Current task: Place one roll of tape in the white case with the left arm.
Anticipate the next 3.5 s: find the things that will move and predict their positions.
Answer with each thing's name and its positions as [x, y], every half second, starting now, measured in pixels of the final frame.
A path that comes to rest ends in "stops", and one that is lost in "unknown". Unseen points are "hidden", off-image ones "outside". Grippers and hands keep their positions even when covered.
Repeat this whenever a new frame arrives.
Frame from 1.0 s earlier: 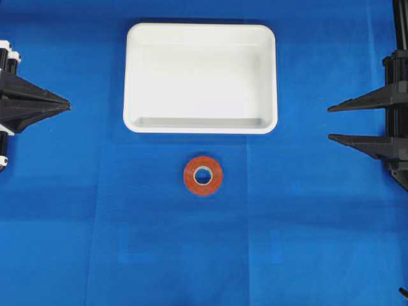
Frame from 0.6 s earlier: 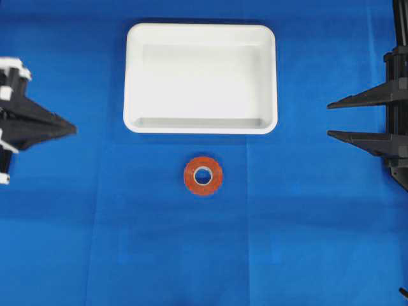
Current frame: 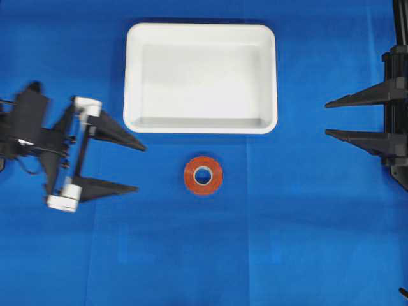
orange tape roll: [203, 175] [203, 175] [203, 175] [201, 174] [196, 160] [187, 101] [192, 84] [194, 84]
robot's left gripper: [129, 164] [179, 183] [200, 189] [198, 187] [198, 177] [188, 104] [194, 91] [192, 87]
robot's right gripper: [340, 105] [337, 106] [333, 109] [332, 110] [331, 110] [329, 112] stops

